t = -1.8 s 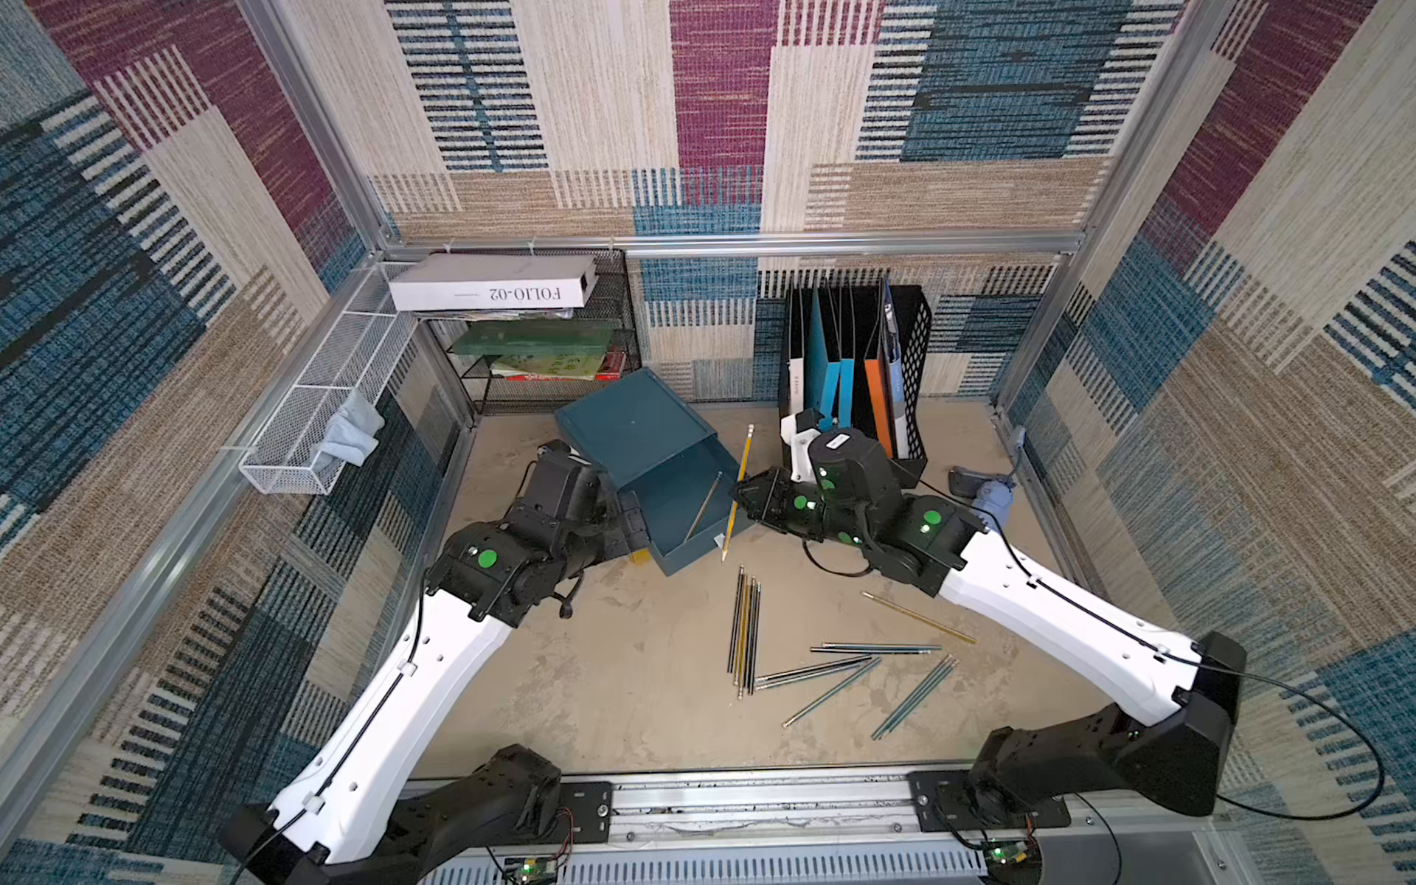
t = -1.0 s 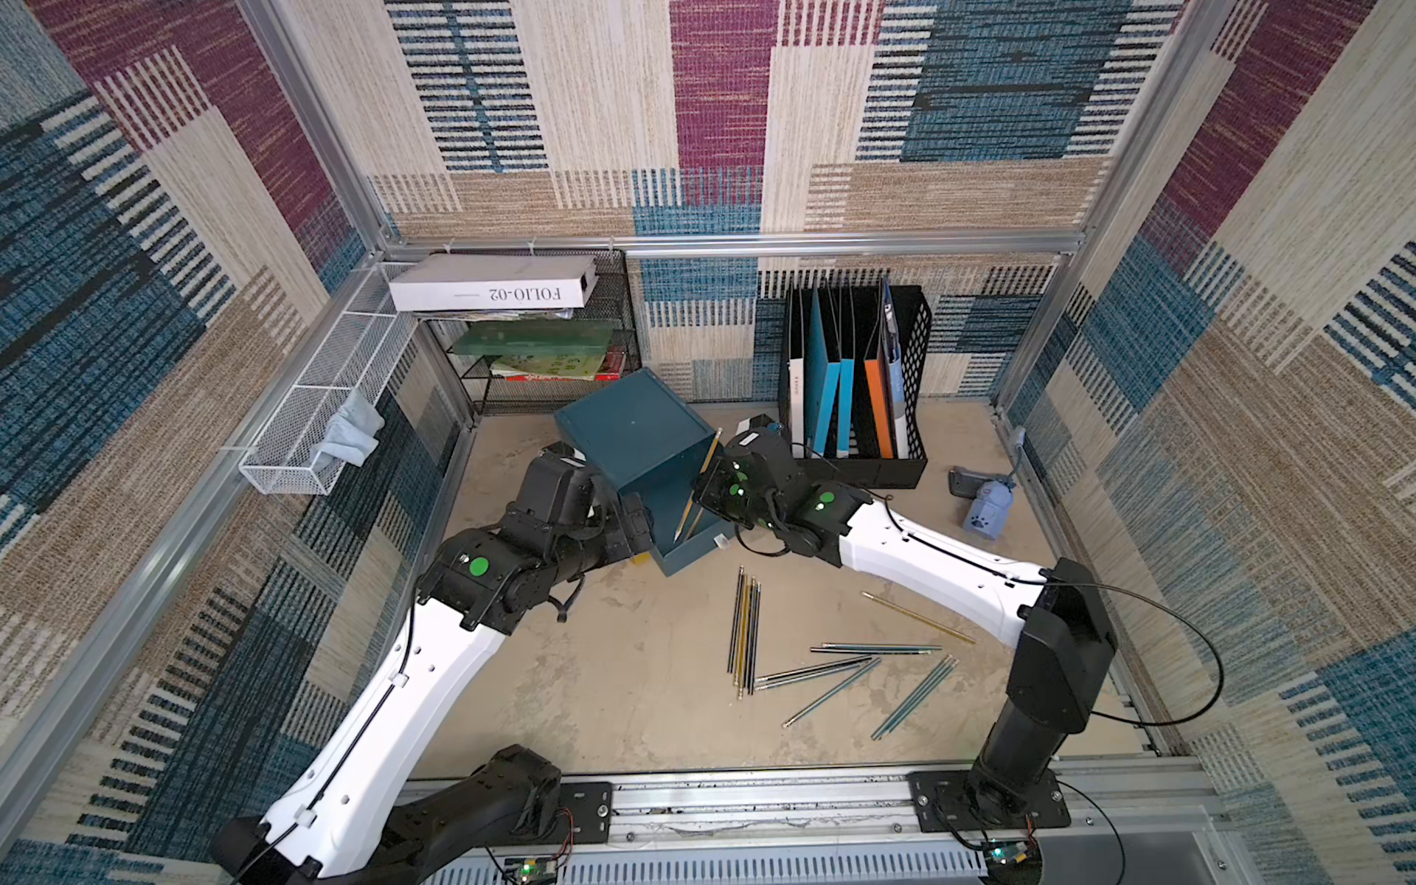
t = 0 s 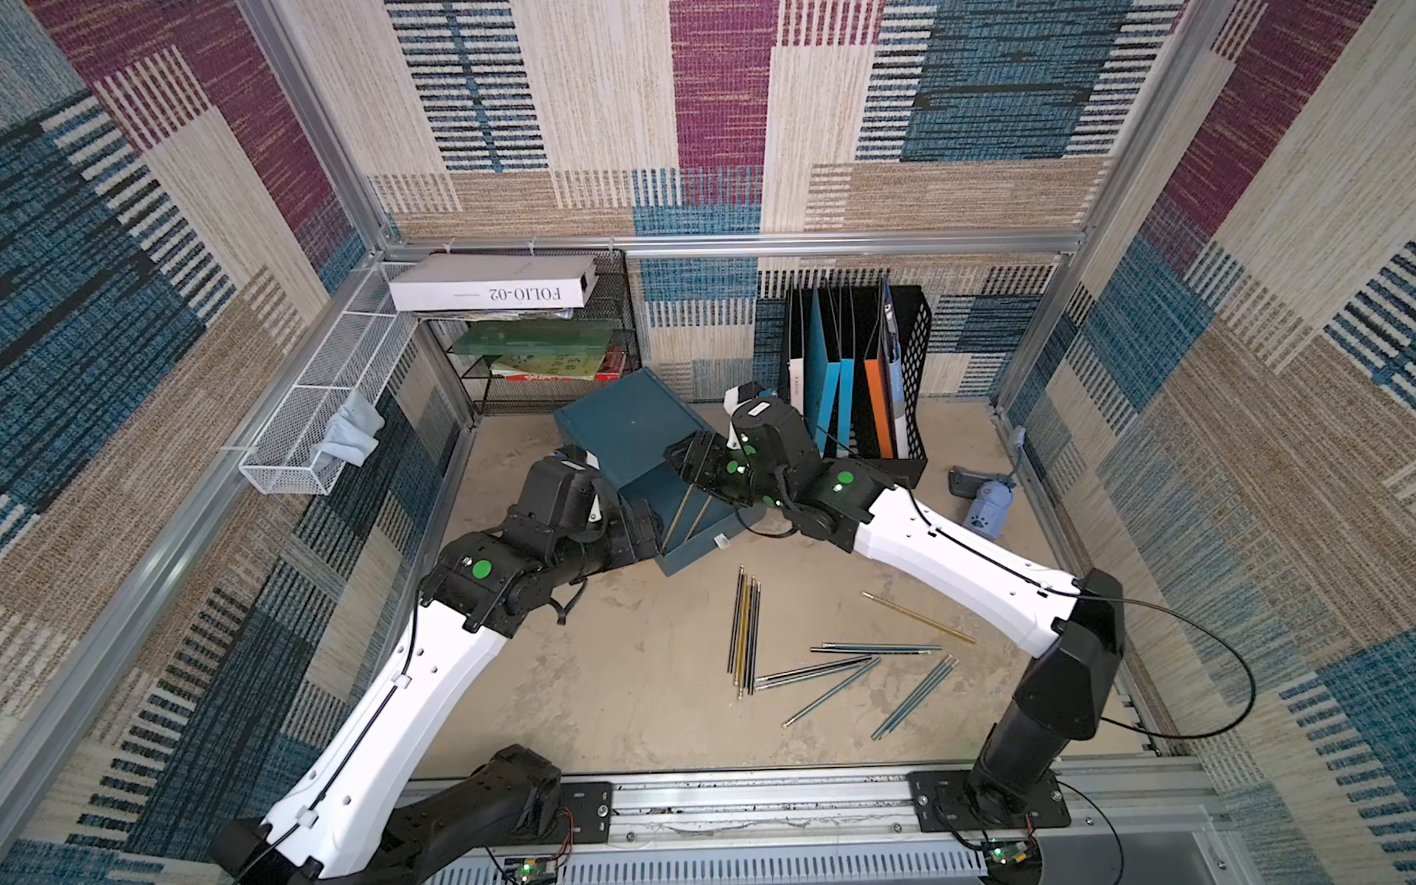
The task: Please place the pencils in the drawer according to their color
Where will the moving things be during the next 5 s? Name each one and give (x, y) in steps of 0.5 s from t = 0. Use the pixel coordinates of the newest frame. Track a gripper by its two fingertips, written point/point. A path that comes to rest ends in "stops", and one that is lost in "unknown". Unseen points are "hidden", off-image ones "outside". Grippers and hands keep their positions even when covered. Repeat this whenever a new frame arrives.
robot's left gripper: (600, 543)/(661, 523) (629, 616)/(691, 613) (678, 657)/(741, 676) (729, 648)/(774, 665) (749, 643)/(759, 647) (738, 641)/(747, 643) (734, 640)/(742, 642) (736, 639)/(744, 641) (733, 643)/(737, 644) (735, 641)/(739, 643) (745, 639)/(749, 641)
robot's right gripper: (667, 451)/(693, 465) (749, 526)/(785, 541) (805, 595)/(852, 614) (833, 622)/(879, 645) (834, 626)/(880, 649) (833, 627)/(880, 651) (834, 627)/(881, 650) (835, 624)/(882, 647) (834, 613)/(881, 636) stops

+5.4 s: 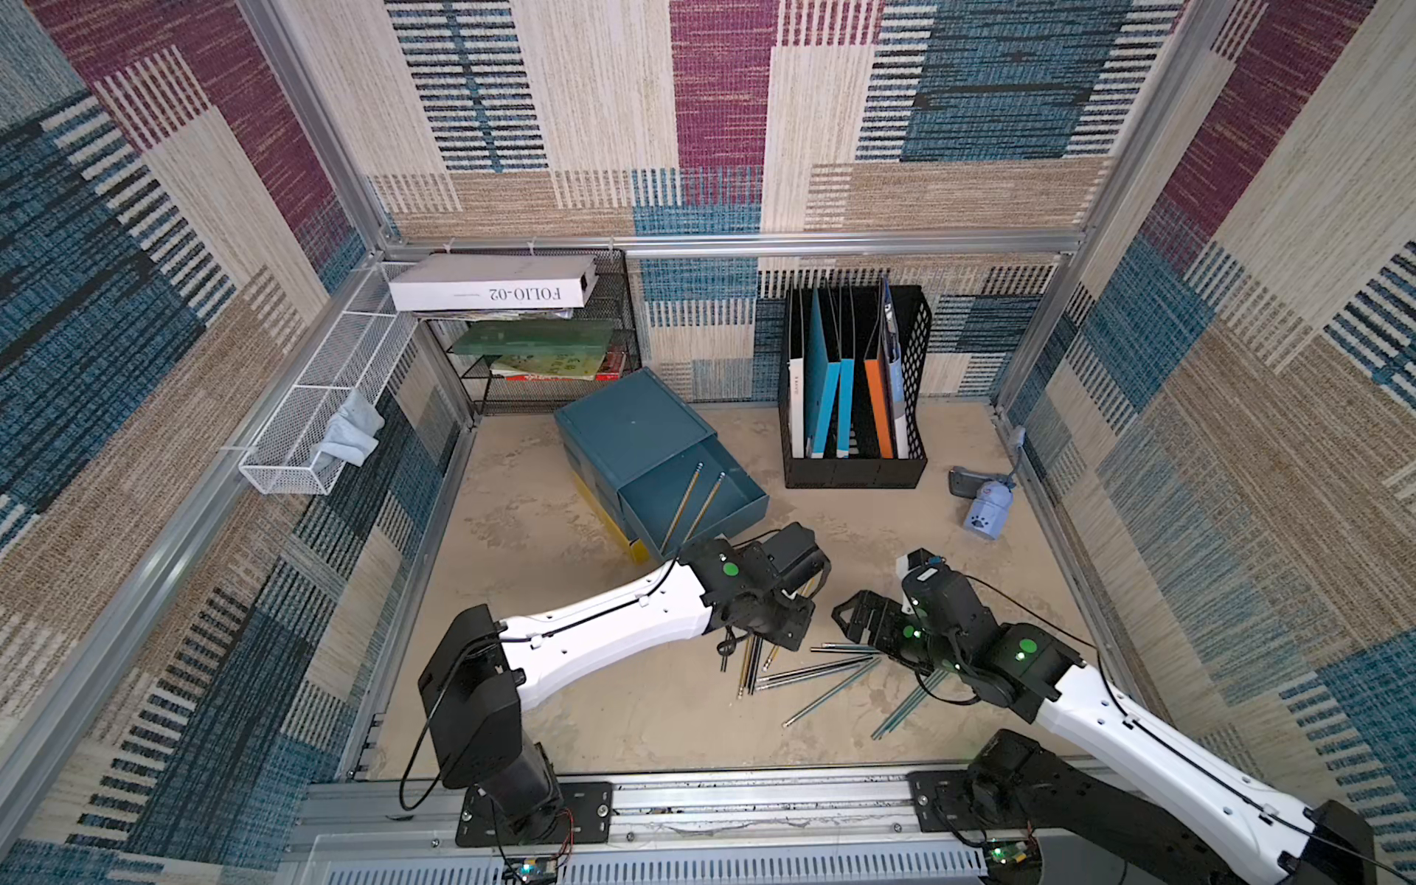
yellow pencil: (796, 613) (746, 520) (704, 469) (697, 482) (693, 489) hidden hidden hidden (693, 509) stops
robot's left gripper: (787, 622)/(791, 624) (774, 501)/(779, 502) (692, 475)/(696, 476) (682, 502)/(686, 503) (683, 512)/(687, 513) (684, 503)/(695, 506) (695, 498)/(702, 499) (747, 610)/(758, 614) (743, 652)/(755, 657) stops

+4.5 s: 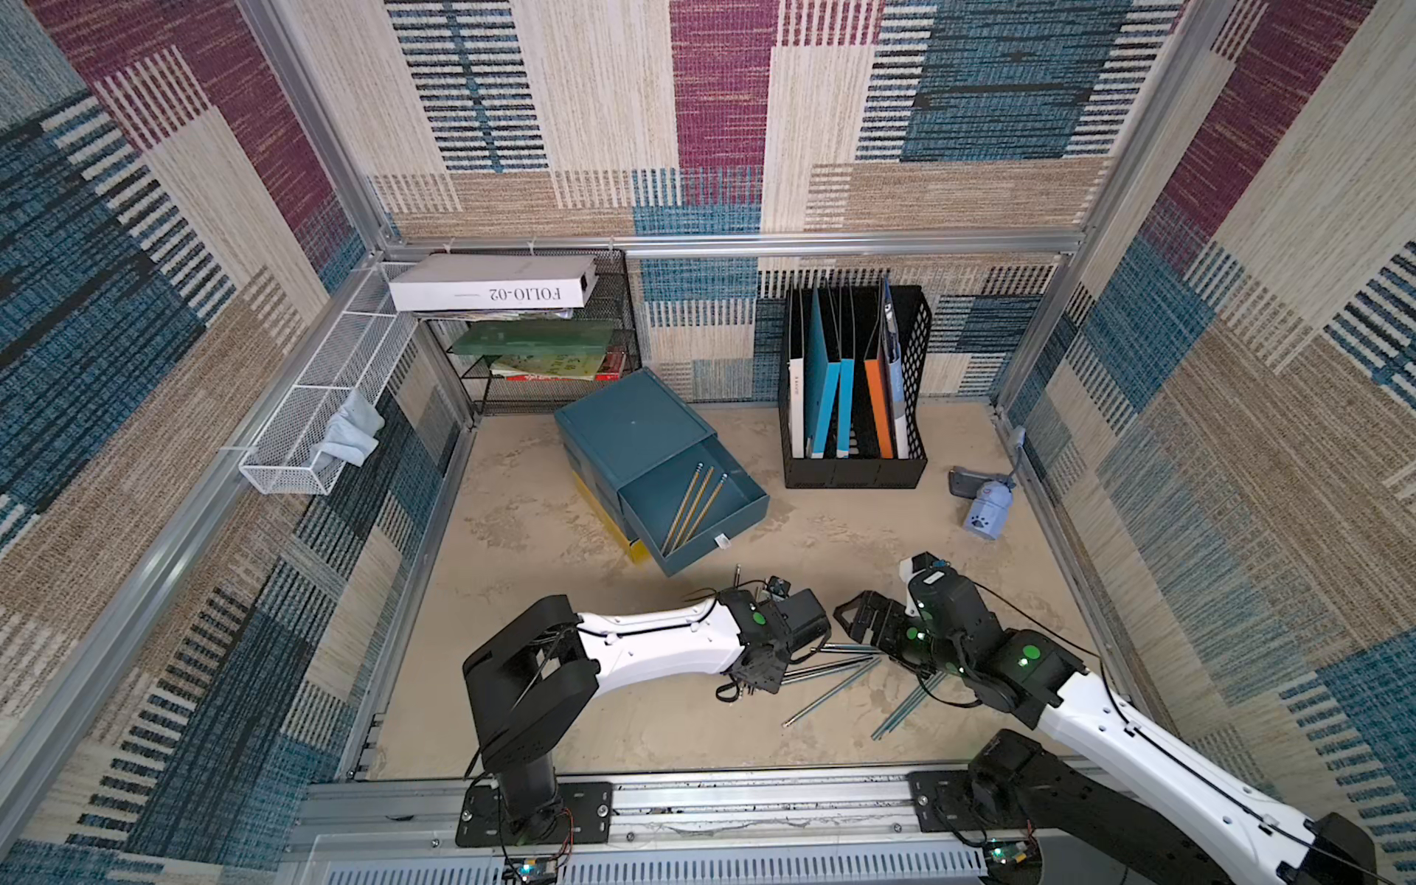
yellow pencil: (750, 639) hidden hidden hidden hidden (783, 617) (809, 575) (793, 514) (710, 467) (702, 480) (696, 493)
robot's left gripper: (745, 661)/(756, 666) (739, 654)/(749, 659) (739, 657)/(748, 662) (742, 660)/(745, 661) (739, 659)/(742, 660) (756, 645)/(758, 647) (818, 599)/(821, 601) (800, 504)/(803, 505) (705, 471)/(708, 472) (683, 497)/(685, 498) (681, 497)/(683, 498)
robot's right gripper: (837, 612)/(881, 638) (837, 612)/(881, 638) (837, 613)/(881, 638) (836, 611)/(881, 636) (836, 610)/(881, 636) (835, 614)/(881, 640) (835, 617)/(880, 643) (836, 613)/(880, 639) (822, 592)/(862, 617) (814, 579)/(852, 604) (815, 578)/(854, 603)

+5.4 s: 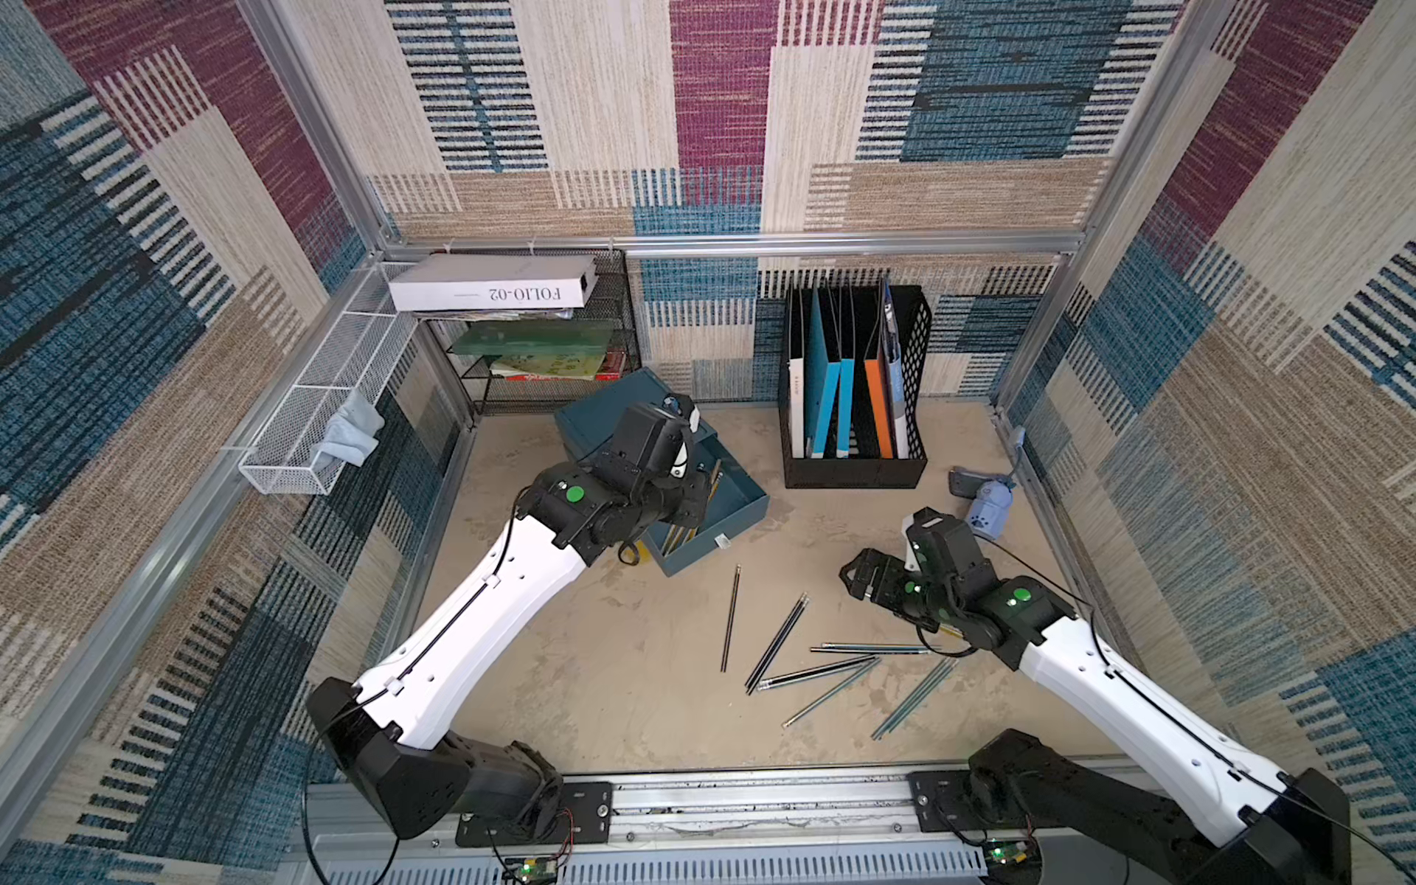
yellow pencil: (916, 617) (916, 617) (916, 617) (916, 617) (916, 617) (916, 617) (916, 617) (916, 617) (911, 603) (894, 590) (881, 586)
robot's left gripper: (675, 483)/(710, 490) (695, 506)/(749, 516) (748, 527)/(801, 551) (831, 570)/(870, 615) (864, 585)/(890, 633) (875, 583)/(895, 627) (868, 577)/(887, 615) (875, 595)/(886, 617) (879, 602)/(883, 609) (874, 603)/(875, 606) (839, 591)/(840, 593)
robot's right gripper: (843, 572)/(893, 596) (875, 584)/(916, 627) (916, 554)/(939, 608) (933, 538)/(956, 592) (935, 551)/(955, 606) (950, 548)/(967, 604) stops

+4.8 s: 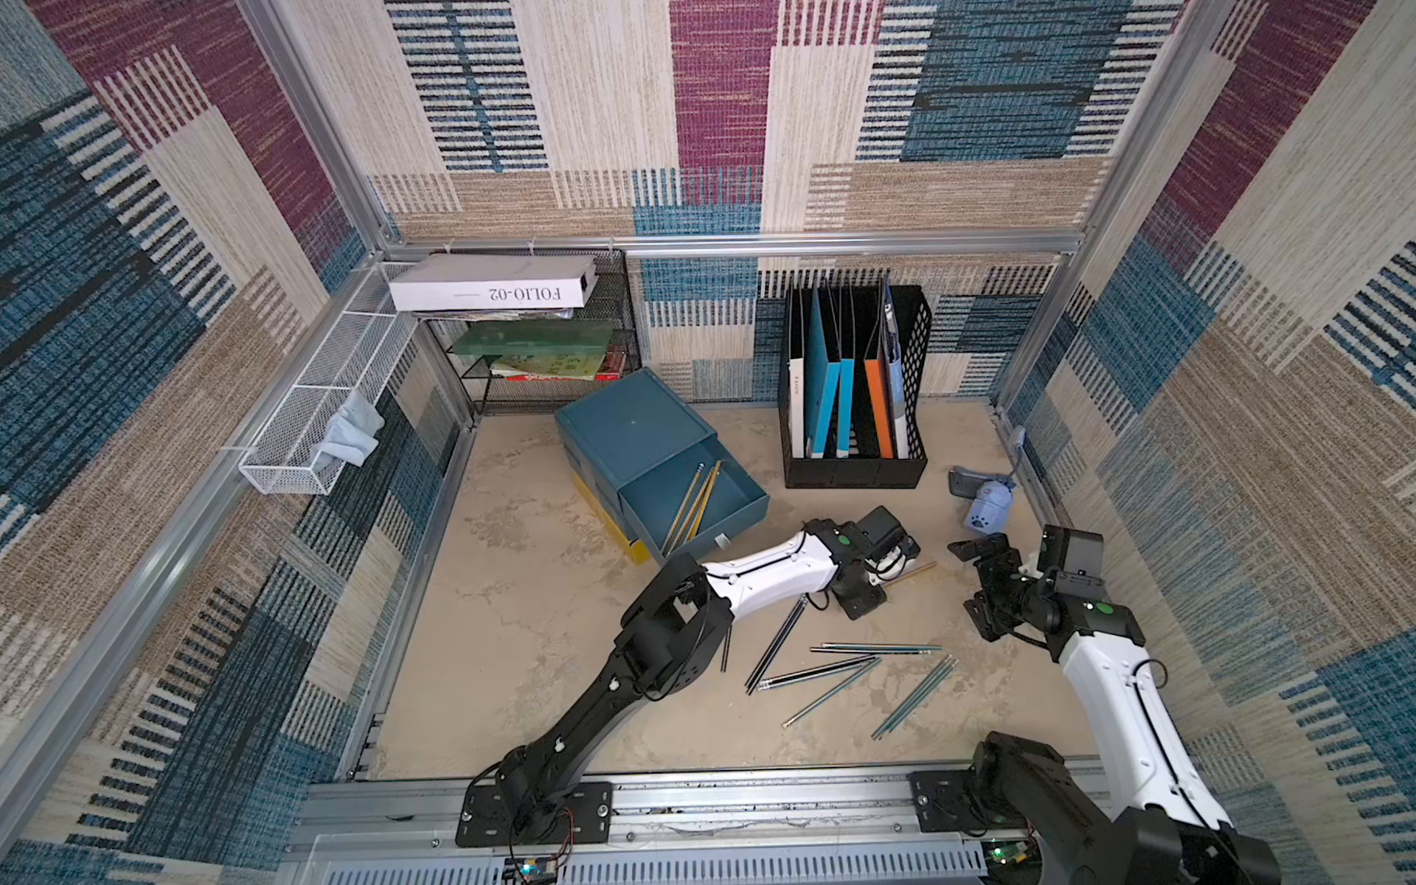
yellow pencil: (881, 586) hidden hidden (830, 544) (812, 540) hidden hidden hidden hidden hidden hidden
robot's left gripper: (857, 597)/(858, 599) (827, 576)/(829, 578) (832, 548)/(834, 550) (819, 483)/(820, 484) (783, 501)/(793, 507) (816, 543)/(855, 565) (789, 557)/(824, 572) (787, 571)/(818, 585) (802, 581)/(815, 587) (806, 582)/(809, 583) (824, 564)/(827, 566)
robot's right gripper: (952, 545)/(966, 601) (952, 541)/(965, 597) (951, 543)/(963, 598) (946, 542)/(956, 596) (938, 548)/(954, 599) (932, 571)/(952, 622) stops

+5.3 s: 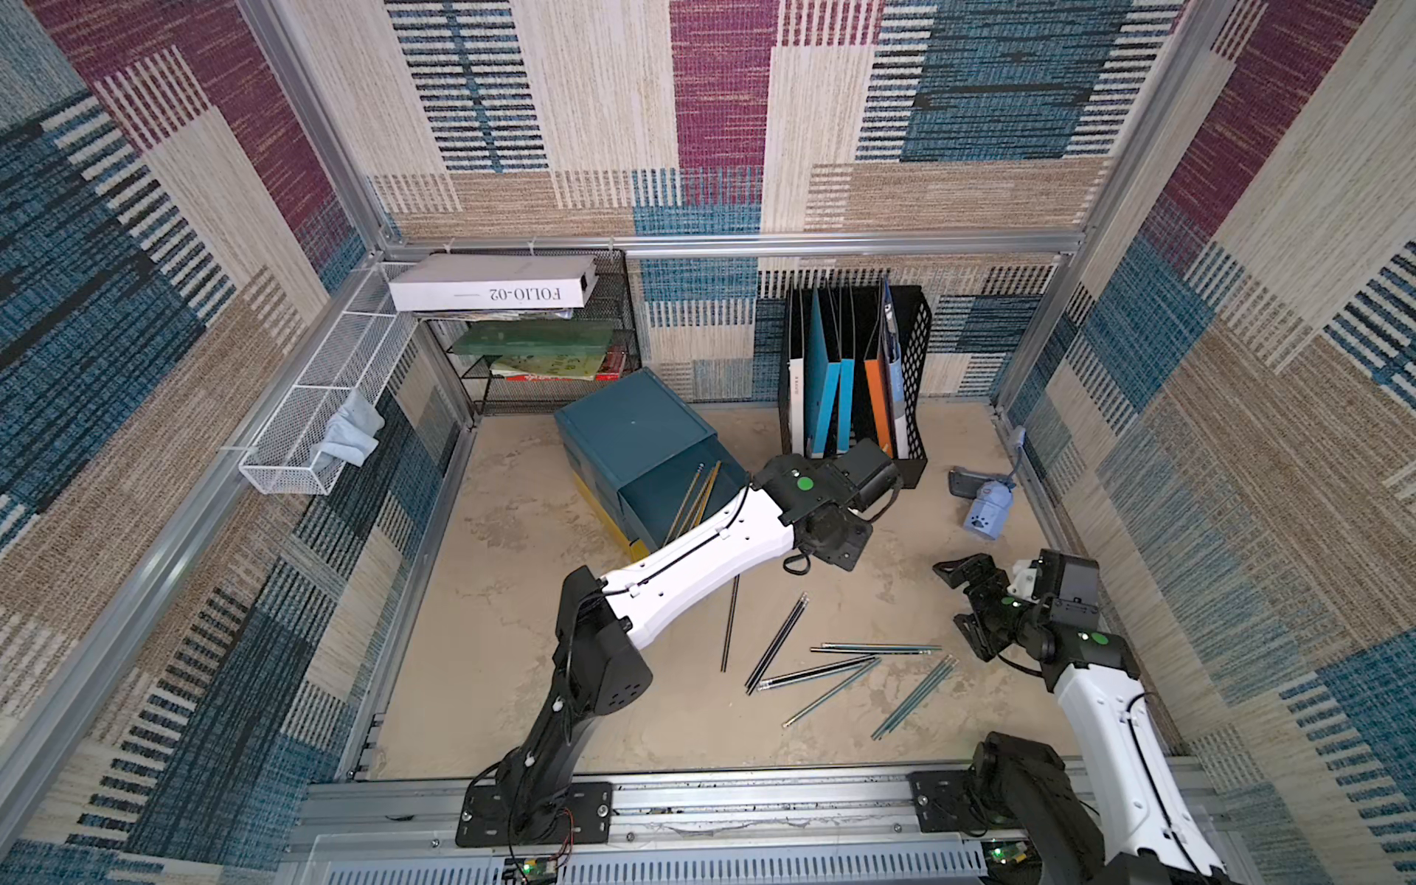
yellow pencil: hidden (759, 447) (701, 473) (690, 493) (692, 493) (689, 504) (688, 507) (665, 493) hidden hidden hidden
teal drawer: (690, 502) (690, 502) (690, 502) (690, 502) (700, 504) (701, 504) (700, 504) (676, 483) (646, 458) stops
robot's left gripper: (832, 543)/(836, 545) (761, 494)/(764, 495) (683, 520)/(687, 521) (671, 538)/(675, 539) (658, 530)/(694, 542) (638, 498)/(686, 506) (579, 451)/(625, 446) (578, 458)/(618, 452) stops
robot's right gripper: (936, 565)/(955, 616) (926, 542)/(940, 590) (874, 538)/(892, 583) (845, 538)/(865, 581) (821, 526)/(844, 568) (797, 516)/(820, 556) (741, 497)/(767, 533) (698, 467)/(724, 502) (661, 433)/(684, 469) (653, 434)/(674, 470) (689, 479)/(706, 514)

